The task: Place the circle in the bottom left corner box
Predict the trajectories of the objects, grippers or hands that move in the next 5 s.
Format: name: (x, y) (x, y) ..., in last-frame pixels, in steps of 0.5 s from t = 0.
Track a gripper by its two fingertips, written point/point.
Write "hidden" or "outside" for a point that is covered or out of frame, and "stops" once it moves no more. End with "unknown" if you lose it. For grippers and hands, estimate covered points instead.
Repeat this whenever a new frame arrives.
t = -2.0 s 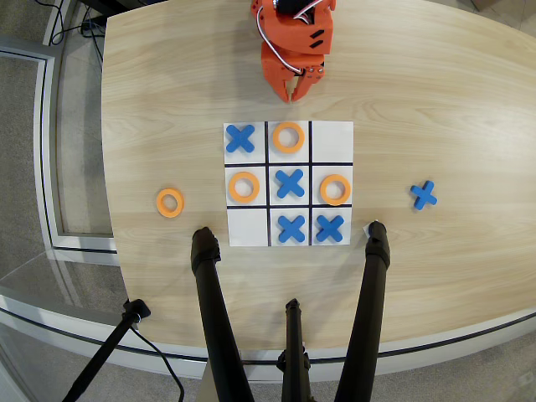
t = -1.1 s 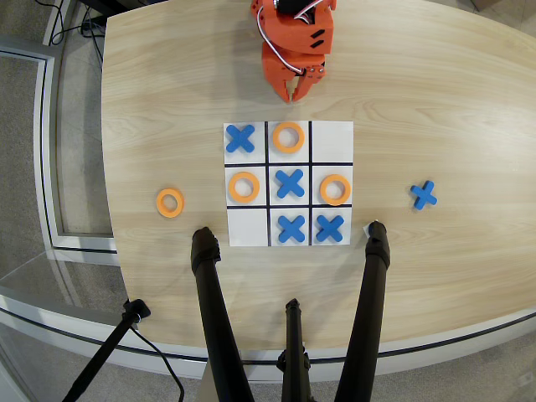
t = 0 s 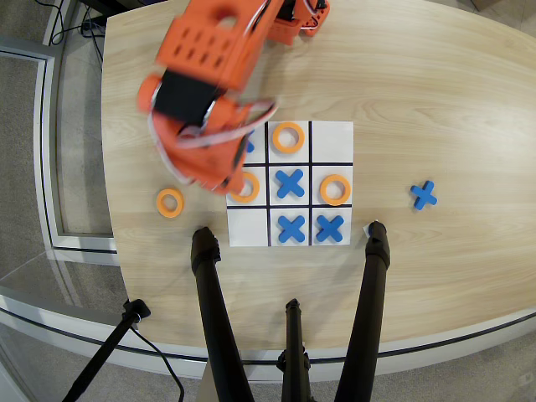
orange ring: (170, 203) hidden hidden (170, 204) hidden hidden hidden hidden hidden hidden (250, 169)
gripper: (209, 172)/(231, 183) (177, 215)/(197, 228) (166, 219)/(183, 232) (167, 207)/(184, 220) (180, 197)/(196, 212) (178, 204)/(192, 220) (185, 202)/(200, 218) (187, 198)/(200, 210) (188, 193)/(190, 195) (190, 195)/(192, 197) (238, 197)/(241, 199)

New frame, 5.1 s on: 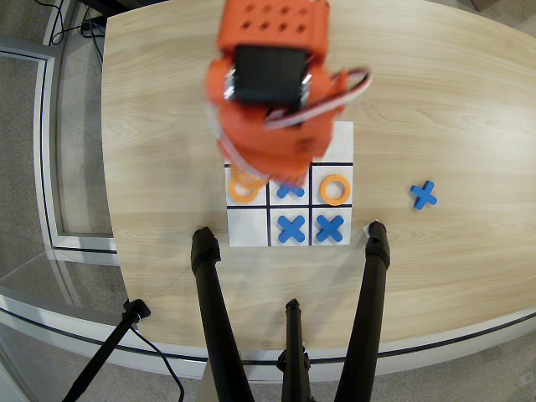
orange ring: (250, 169) (321, 118) (335, 127) (332, 137) stops
gripper: (264, 178)/(267, 179) (333, 115)/(336, 115) (345, 125)/(348, 125) (340, 134)/(342, 134) (340, 138)/(345, 138) (341, 152)/(358, 151) (309, 109)/(326, 107) (289, 99)/(289, 99) (219, 62)/(219, 62) (209, 20)/(209, 20) (209, 20)/(209, 20)

